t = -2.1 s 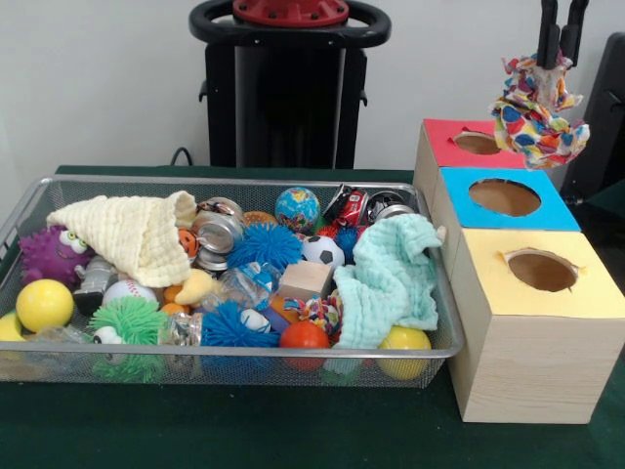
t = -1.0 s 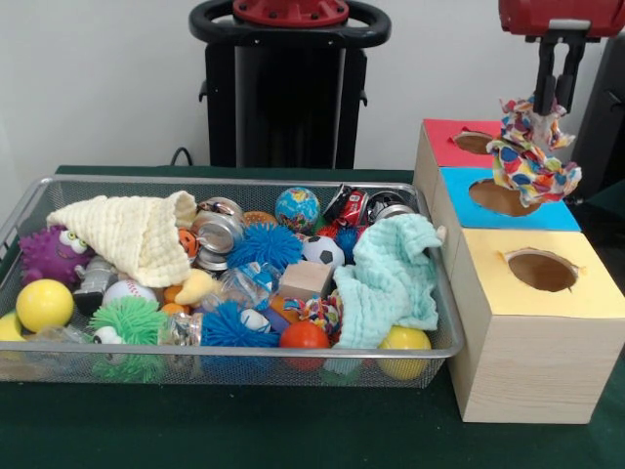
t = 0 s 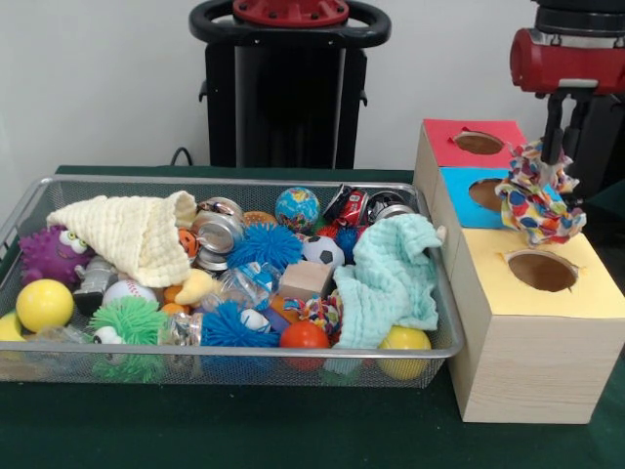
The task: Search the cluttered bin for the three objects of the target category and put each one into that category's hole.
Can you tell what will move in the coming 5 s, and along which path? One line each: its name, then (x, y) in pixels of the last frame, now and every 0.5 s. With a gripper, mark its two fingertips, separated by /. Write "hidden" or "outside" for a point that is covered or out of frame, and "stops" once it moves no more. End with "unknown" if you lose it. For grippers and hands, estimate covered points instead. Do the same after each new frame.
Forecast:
crumpled polka-dot paper: (540, 194) (543, 206) (545, 214) (548, 227) (551, 234) (549, 239) (547, 240) stops
gripper: (551, 163)/(551, 163) (555, 178)/(555, 178) (560, 191)/(560, 191) (567, 193)/(567, 193) (568, 202)/(568, 202) (565, 209)/(565, 209) (562, 212)/(562, 212) (581, 214)/(538, 211) (581, 214)/(537, 212) (579, 214)/(538, 212) (547, 215)/(547, 215)

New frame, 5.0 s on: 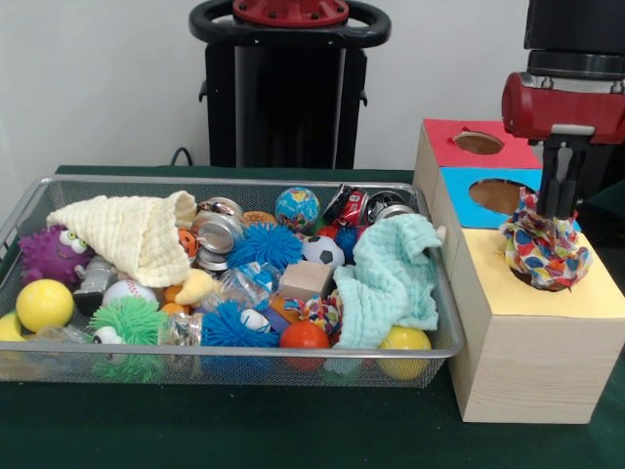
gripper: (546, 215)/(546, 215) (531, 218)/(531, 218) (529, 222)/(529, 222) (521, 238)/(521, 238) (513, 257)/(513, 257) (521, 269)/(521, 269) (527, 275)/(527, 275) (528, 274)/(528, 274) (521, 260)/(521, 260) (525, 232)/(525, 232) (546, 200)/(546, 200)

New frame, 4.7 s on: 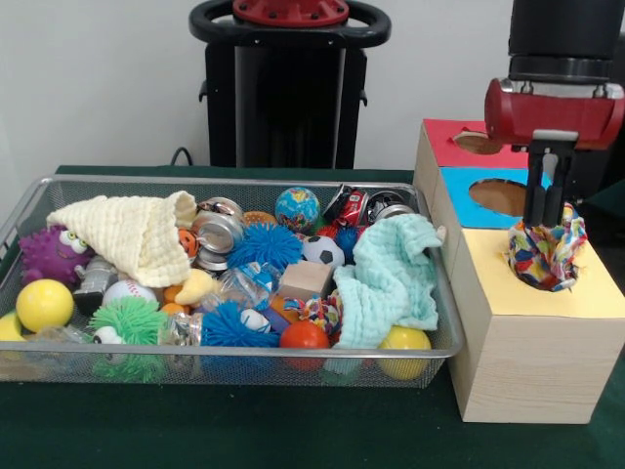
gripper: (535, 221)/(535, 221) (548, 190)/(548, 190) (527, 171)/(527, 171) (508, 176)/(508, 176) (503, 192)/(503, 192) (498, 204)/(498, 204) (502, 210)/(502, 210) (515, 210)/(515, 210) (522, 215)/(522, 215) (529, 224)/(529, 224) (534, 229)/(534, 229)

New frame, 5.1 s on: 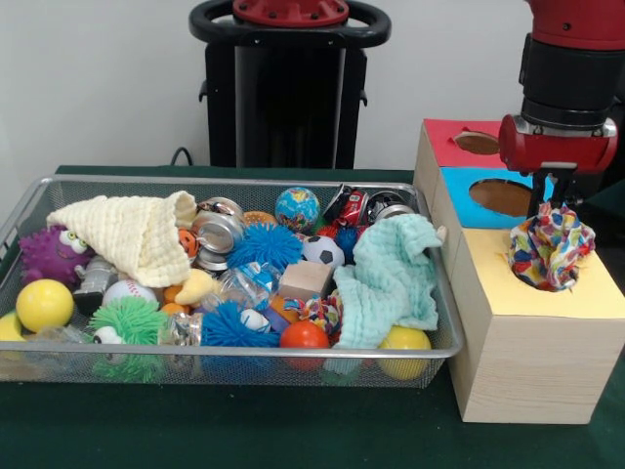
gripper: (534, 229)/(534, 229) (534, 229)/(534, 229) (534, 229)/(534, 229) (534, 230)/(534, 230) (534, 230)/(534, 230) (534, 231)/(534, 231) (529, 226)/(529, 226) (502, 153)/(502, 153) (496, 113)/(496, 113) (504, 118)/(504, 118) (515, 128)/(515, 128)

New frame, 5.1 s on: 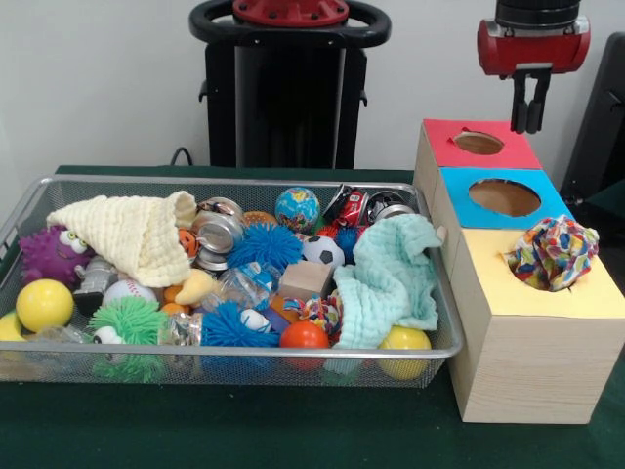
gripper: (519, 131)/(519, 131) (530, 142)/(530, 142) (542, 164)/(542, 164) (541, 187)/(541, 187) (533, 205)/(533, 205) (537, 228)/(537, 228) (547, 237)/(547, 237) (546, 238)/(546, 238) (540, 230)/(540, 230) (544, 200)/(544, 200) (551, 190)/(551, 190)

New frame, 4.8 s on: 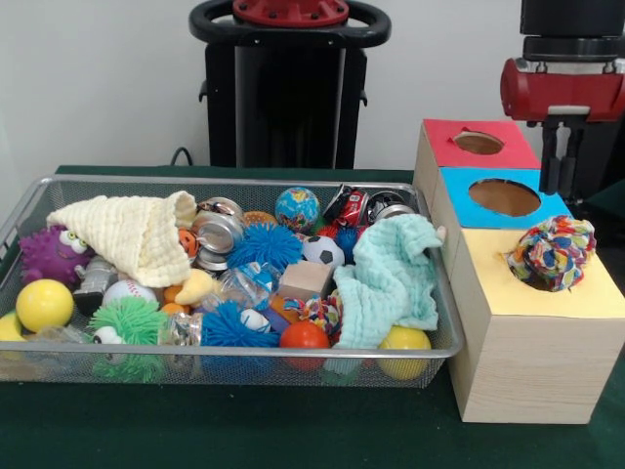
gripper: (549, 192)/(549, 192) (551, 190)/(551, 190) (566, 189)/(566, 189) (564, 196)/(564, 196) (578, 205)/(578, 205) (586, 215)/(586, 215) (574, 237)/(574, 237) (554, 251)/(554, 251) (542, 254)/(542, 254) (540, 252)/(540, 252) (551, 219)/(551, 219)

